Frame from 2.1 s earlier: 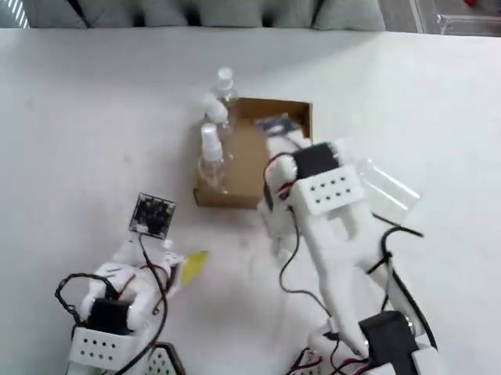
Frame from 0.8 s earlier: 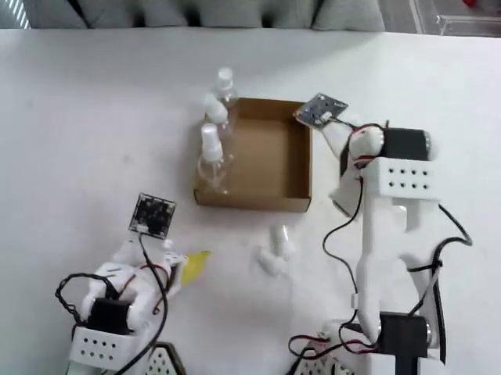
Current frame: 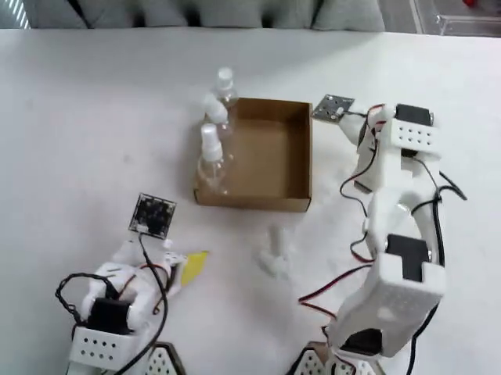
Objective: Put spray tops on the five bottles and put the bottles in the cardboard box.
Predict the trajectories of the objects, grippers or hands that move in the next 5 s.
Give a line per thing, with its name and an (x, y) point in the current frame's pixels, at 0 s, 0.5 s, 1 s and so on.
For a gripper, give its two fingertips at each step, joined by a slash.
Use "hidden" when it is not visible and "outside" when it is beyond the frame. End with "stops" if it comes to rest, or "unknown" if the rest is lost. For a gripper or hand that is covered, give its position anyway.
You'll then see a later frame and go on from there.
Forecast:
clear plastic bottle: (384, 187) (388, 184) (407, 172) (443, 181) (460, 213) (468, 227) (472, 233) (468, 235) (460, 233) (452, 231) (452, 231)
left gripper: (209, 252)/(150, 244) (209, 252)/(150, 244) (209, 252)/(150, 244) (209, 252)/(150, 244) (209, 252)/(150, 244) (209, 252)/(150, 244) (209, 252)/(150, 244) (218, 255)/(161, 243) (233, 261)/(180, 241) (247, 266)/(198, 239) (292, 273)/(237, 256)
right gripper: (366, 194)/(407, 170) (369, 192)/(402, 171) (384, 173)/(420, 157) (421, 179)/(458, 168) (440, 211)/(477, 204) (448, 225)/(486, 220) (452, 229)/(489, 227) (447, 232)/(485, 230) (438, 232)/(476, 228) (429, 231)/(467, 225) (429, 231)/(467, 225)

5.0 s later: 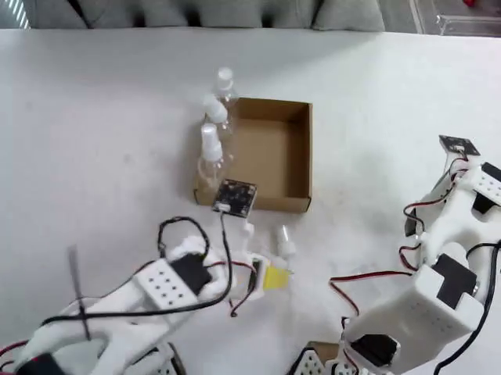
white spray top with tube: (282, 271) (282, 271) (270, 272) (258, 280) (247, 288) (246, 289) (238, 289) (222, 288) stops
left gripper: (292, 273)/(237, 256) (296, 265)/(240, 259) (285, 252)/(239, 253) (284, 266)/(230, 259) (273, 279)/(221, 269) (272, 297)/(222, 280) (258, 297)/(221, 274) (236, 290)/(207, 260) (257, 291)/(208, 259) (265, 277)/(204, 259) (265, 284)/(206, 266)

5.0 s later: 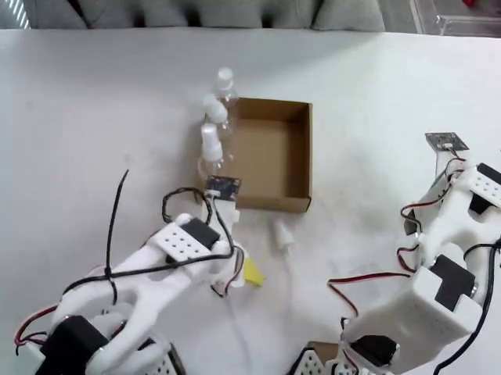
clear plastic bottle: (452, 231) (452, 231) (452, 231) hidden (418, 190) (380, 161) (271, 175) (256, 185) (240, 195) (234, 198) (234, 198)
white spray top with tube: (225, 286) (229, 288) (214, 280) hidden hidden hidden (70, 130) (107, 114) (144, 97) (173, 97) (196, 109)
left gripper: (265, 284)/(206, 266) (261, 284)/(218, 268) (225, 254)/(202, 247) (200, 218)/(180, 218) (180, 200)/(159, 203) (153, 170)/(132, 177) (77, 108)/(45, 125) (117, 88)/(83, 98) (158, 67)/(120, 72) (188, 70)/(150, 70) (211, 87)/(177, 85)
right gripper: (429, 231)/(467, 225) (429, 231)/(467, 225) (427, 228)/(465, 222) (420, 214)/(459, 211) (398, 187)/(437, 186) (359, 155)/(400, 156) (246, 174)/(293, 156) (231, 185)/(274, 164) (216, 195)/(255, 172) (211, 199)/(247, 175) (211, 199)/(247, 175)

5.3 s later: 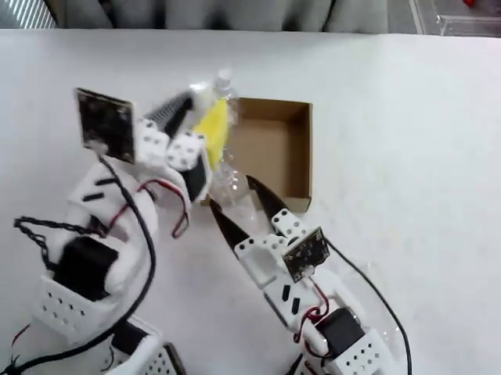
clear plastic bottle: (234, 198) (234, 198) (234, 198) (240, 196) (253, 186) (279, 168) (296, 150) (279, 130) (253, 125) (244, 142) (235, 159)
white spray top with tube: (210, 116) (226, 161) (222, 160) (229, 170) (246, 161) (278, 144) (301, 126) (284, 98) (261, 90) (258, 119) (256, 148)
left gripper: (225, 98)/(193, 94) (243, 147)/(214, 144) (239, 145)/(207, 141) (258, 193)/(189, 156) (221, 196)/(144, 176) (198, 206)/(127, 203) (182, 209)/(138, 207) (186, 203)/(177, 201) (233, 215)/(227, 212) (233, 212)/(228, 208) (233, 210)/(228, 204)
right gripper: (211, 199)/(247, 175) (211, 199)/(246, 176) (211, 199)/(246, 176) (216, 195)/(252, 173) (230, 183)/(269, 164) (258, 162)/(299, 149) (276, 141)/(320, 132) (256, 121)/(304, 110) (230, 119)/(277, 106) (224, 142)/(270, 127) (218, 164)/(263, 148)

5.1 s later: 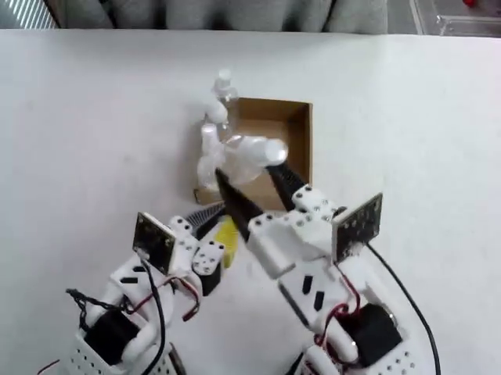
clear plastic bottle: (233, 162) (285, 124) (297, 113) (291, 108) (292, 111) (291, 112) (289, 113) (288, 114) (292, 114) stops
white spray top with tube: (255, 154) (298, 107) (303, 93) (296, 86) (296, 89) (294, 92) (290, 94) (290, 95) (297, 94) stops
left gripper: (233, 209)/(229, 203) (162, 194)/(156, 192) (141, 219)/(133, 218) stops
right gripper: (217, 169)/(261, 152) (271, 115)/(314, 113) (280, 104)/(320, 104) (275, 97)/(312, 97) (277, 102)/(313, 101) (276, 103)/(312, 102) (275, 105)/(310, 102) (274, 107)/(309, 103) (277, 115)/(312, 108) (278, 116)/(313, 109) (276, 119)/(313, 109)

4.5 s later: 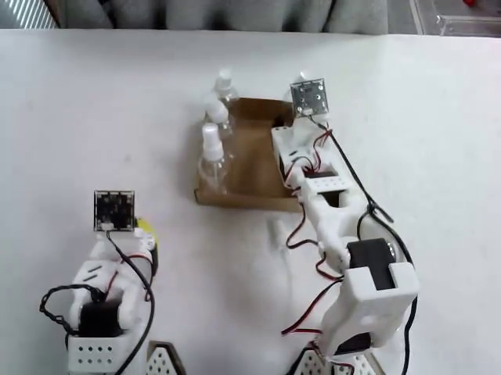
right gripper: (278, 116)/(313, 109) (276, 119)/(313, 109) (276, 122)/(323, 112) (277, 120)/(326, 110) (278, 115)/(328, 104) (280, 107)/(333, 95) (287, 112)/(345, 101) (302, 154)/(365, 136) (333, 192)/(386, 175) (367, 228)/(406, 215) (394, 258)/(422, 247)

